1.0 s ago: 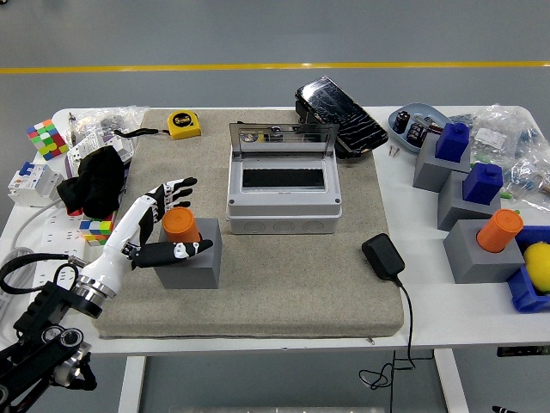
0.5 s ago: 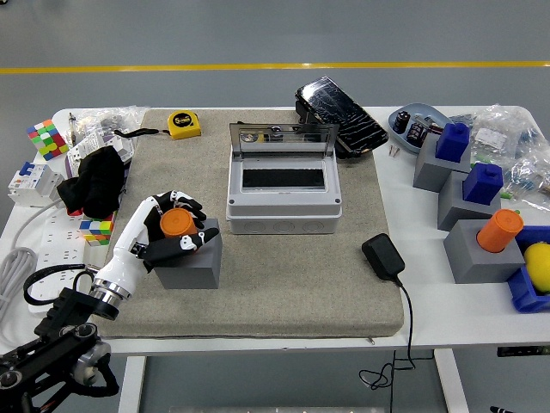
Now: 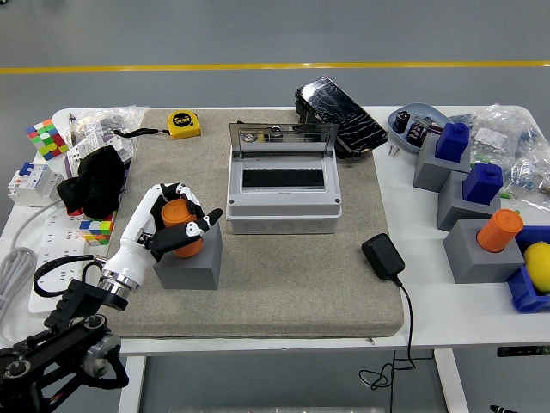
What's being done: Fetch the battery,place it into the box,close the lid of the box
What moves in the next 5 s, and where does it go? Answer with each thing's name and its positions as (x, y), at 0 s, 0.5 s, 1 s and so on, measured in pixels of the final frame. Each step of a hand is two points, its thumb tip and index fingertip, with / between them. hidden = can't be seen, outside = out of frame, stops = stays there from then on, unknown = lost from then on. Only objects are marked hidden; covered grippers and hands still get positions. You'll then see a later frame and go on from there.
orange cylindrical battery: (182, 227) (250, 182) (298, 185) (295, 179) (285, 187) (285, 189) (285, 189) (285, 189) (284, 187) (283, 187) (280, 193)
left robot hand: (221, 211)/(200, 212) (298, 206)/(275, 182) (332, 219)/(332, 175) (325, 209)/(332, 168) (331, 208)/(340, 166) (345, 204)/(358, 152) (349, 203)/(366, 150) (329, 204)/(345, 161) (309, 198)/(319, 167) (304, 189)/(314, 162) (309, 163)/(313, 131)

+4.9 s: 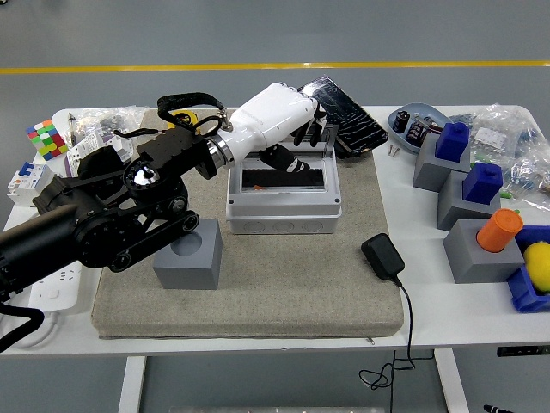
transparent hinged box lid: (284, 139) (284, 139) (284, 142) (284, 163) (284, 176) stops
left robot hand: (308, 168)/(315, 140) (312, 145)/(304, 93) (320, 167)/(300, 119) (321, 191)/(305, 145) (324, 196)/(310, 150) (293, 136)/(277, 92) (154, 33)/(142, 5) (101, 44)/(92, 23) (67, 50)/(59, 31) (66, 49)/(58, 27) (70, 48)/(62, 27)
right robot hand: (496, 411)/(484, 408) (494, 411)/(482, 407) (494, 411)/(482, 409) (495, 411)/(483, 410) (495, 411)/(483, 410) (495, 411)/(483, 409) (497, 411)/(486, 402) (496, 411)/(485, 398) (496, 411)/(485, 394) stops

